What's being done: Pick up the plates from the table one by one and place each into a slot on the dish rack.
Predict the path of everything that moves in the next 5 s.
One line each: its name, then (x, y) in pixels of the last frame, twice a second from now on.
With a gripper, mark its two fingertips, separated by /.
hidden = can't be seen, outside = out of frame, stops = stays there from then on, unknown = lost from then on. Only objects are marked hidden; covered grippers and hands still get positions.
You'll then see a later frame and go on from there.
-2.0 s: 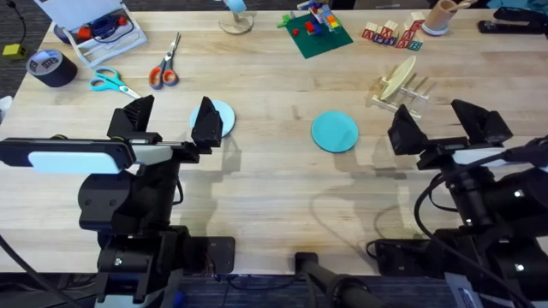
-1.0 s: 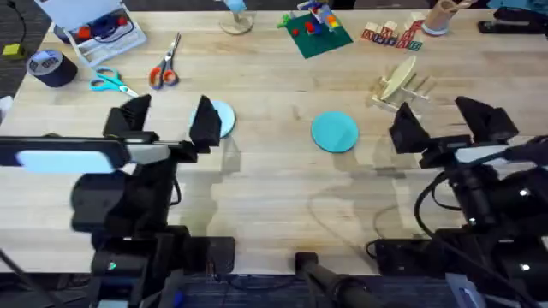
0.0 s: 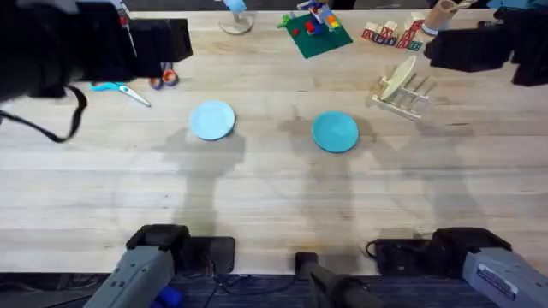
robot's left gripper: (101, 33)/(170, 33) (117, 36)/(181, 35) (117, 30)/(181, 29) (128, 24)/(168, 24) (149, 29)/(149, 29) (147, 27)/(147, 27) (168, 47)/(168, 47) (170, 59)/(171, 59) (177, 75)/(177, 75) (179, 80)/(179, 80) (182, 88)/(182, 88)
robot's right gripper: (433, 46)/(488, 42) (431, 60)/(483, 64) (431, 58)/(483, 63) stops

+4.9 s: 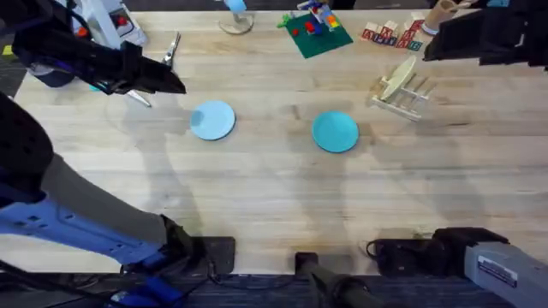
robot's left gripper: (182, 87)/(182, 87) (189, 100)/(189, 100) (199, 118)/(199, 118) (209, 117)/(209, 117) stops
robot's right gripper: (432, 54)/(484, 59) (432, 54)/(484, 59) (432, 53)/(484, 60) (432, 53)/(484, 60) (432, 51)/(483, 60) (353, 33)/(396, 38) (285, 75)/(325, 79) (245, 73)/(282, 77) (216, 99)/(250, 102) (212, 108)/(243, 113) (219, 108)/(232, 111)

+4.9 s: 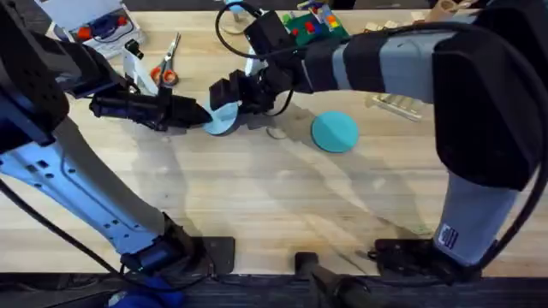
light blue plate: (219, 113) (218, 112) (217, 111) (218, 109) (225, 101) (228, 89) (247, 45) (304, 8) (390, 9) (472, 24) (507, 57)
robot's left gripper: (209, 117)/(209, 117) (209, 117)/(209, 117) (208, 116)/(208, 116) (192, 104)/(192, 104) (135, 54)/(135, 54) (102, 52)/(121, 50) (80, 54)/(136, 48) stops
robot's right gripper: (216, 106)/(233, 110) (226, 108)/(226, 108) (226, 108)/(226, 108) (226, 106)/(226, 106) (233, 98)/(233, 98) (233, 85)/(233, 85) (250, 45)/(250, 45) outside outside (509, 7)/(509, 7) (539, 45)/(539, 45)

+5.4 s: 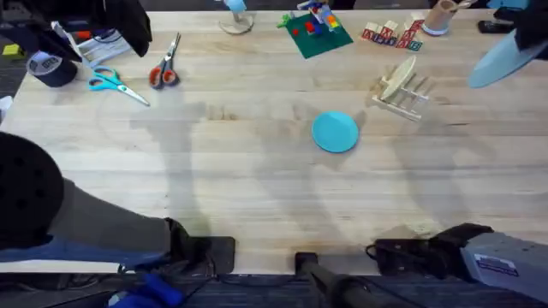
light blue plate: (508, 57) (527, 57) (514, 56) (484, 60) (465, 67) (450, 76) (436, 88) (430, 99) (430, 98) (433, 97) (433, 92)
robot's right gripper: (539, 45)/(539, 45) outside (539, 42)/(539, 42) (498, 46)/(498, 46) (474, 60)/(474, 60) (457, 65)/(458, 65) (447, 79)/(447, 79) (436, 93)/(436, 93) (439, 91)/(439, 91) (442, 88)/(442, 88) (431, 85)/(455, 91)

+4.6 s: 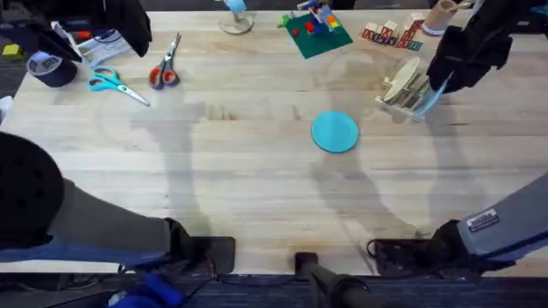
robot's left gripper: (80, 54)/(136, 48) (80, 54)/(136, 48) (80, 54)/(136, 48) (80, 54)/(136, 48) (80, 54)/(136, 48) (80, 54)/(136, 48) (80, 54)/(136, 48) (102, 50)/(152, 38) (172, 14)/outside outside (278, 23)/(278, 23)
robot's right gripper: (442, 88)/(443, 88) (429, 85)/(457, 92) (428, 84)/(458, 92) (477, 36)/(528, 44) outside outside outside outside outside outside outside

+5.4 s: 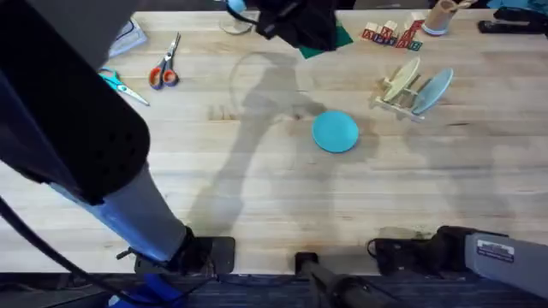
robot's left gripper: (331, 43)/(331, 43) (359, 68)/(359, 68) (346, 102)/(346, 102) (337, 111)/(338, 111) (337, 109)/(337, 109) (328, 122)/(328, 122) (320, 134)/(320, 134) stops
robot's right gripper: outside outside outside outside outside outside outside outside (510, 4)/outside (434, 77)/(476, 108) (390, 116)/(419, 141)

